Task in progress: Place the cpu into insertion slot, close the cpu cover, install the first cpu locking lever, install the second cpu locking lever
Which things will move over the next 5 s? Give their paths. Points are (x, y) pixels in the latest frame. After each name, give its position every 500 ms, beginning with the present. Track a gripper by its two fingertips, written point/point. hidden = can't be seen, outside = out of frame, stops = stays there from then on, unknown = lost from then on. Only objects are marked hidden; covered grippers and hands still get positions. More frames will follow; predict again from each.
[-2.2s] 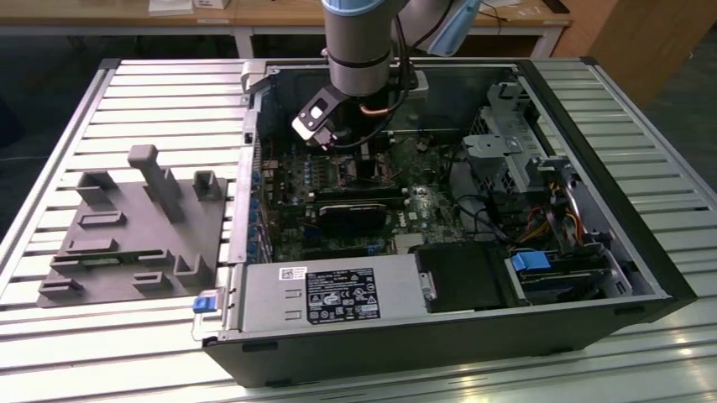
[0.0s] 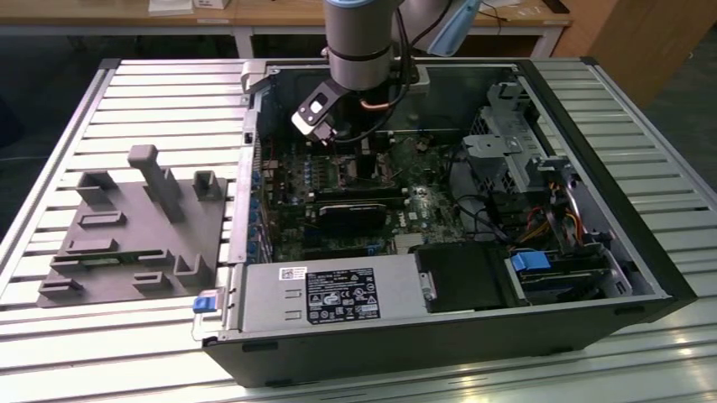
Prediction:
gripper: (365, 182)/(362, 160) (365, 182)/(362, 159) (365, 182)/(362, 159) (364, 178)/(363, 164) (364, 174)/(363, 169) (364, 171)/(364, 171) (364, 171)/(364, 171) (364, 167)/(364, 167) (365, 161)/(365, 161) (365, 154)/(365, 154) (366, 150)/(366, 150)

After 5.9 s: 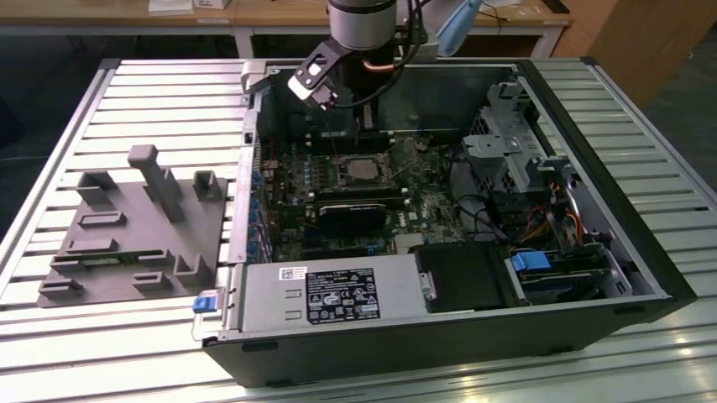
gripper: (366, 150)/(366, 149) (366, 149)/(366, 149) (366, 149)/(366, 149) (366, 145)/(366, 145) (371, 145)/(371, 145) (383, 144)/(383, 144) (396, 144)/(395, 143) (408, 143)/(408, 143) (425, 143)/(425, 143) (428, 145)/(428, 145) (427, 149)/(427, 149)

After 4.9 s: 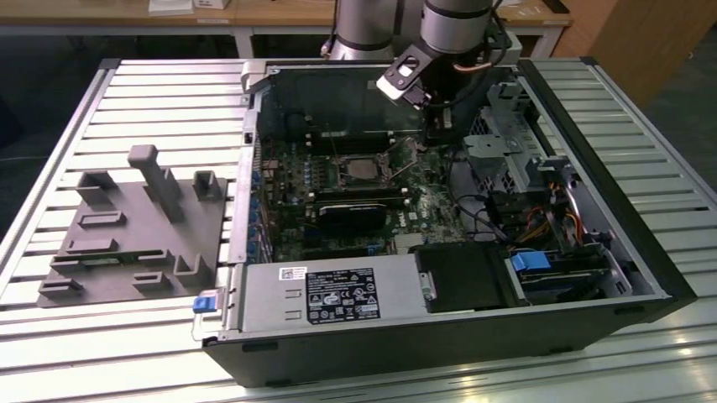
metal CPU socket cover: (403, 157) (403, 157) (403, 157) (403, 157) (401, 156) (399, 155) (397, 154) (394, 153) (389, 153) (384, 152) (380, 152)
gripper: (428, 148)/(428, 148) (426, 152)/(426, 152) (425, 155)/(425, 155) (425, 155)/(425, 155) (419, 156)/(419, 156) (411, 157)/(411, 157) (411, 157)/(411, 157) (407, 157)/(407, 157) (400, 158)/(399, 157) (391, 158)/(391, 158) (387, 158)/(387, 158)

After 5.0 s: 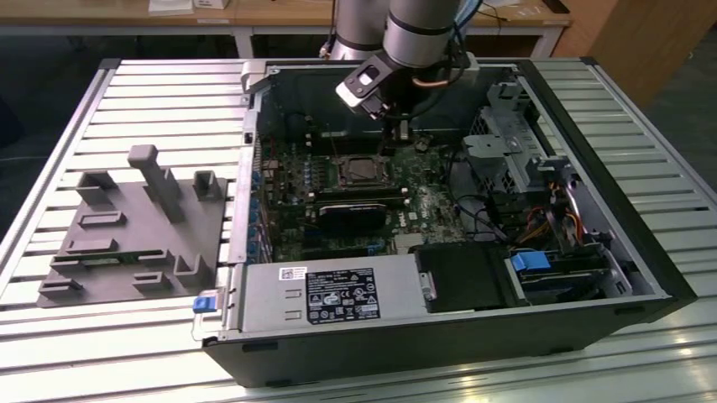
metal CPU socket cover: (380, 152) (376, 154) (373, 155) (370, 158) (367, 161) (365, 164) stops
gripper: (387, 158)/(387, 158) (385, 159)/(385, 159) (383, 160)/(383, 160) (383, 161)/(383, 160) (376, 162)/(376, 161) (371, 163)/(371, 163) stops

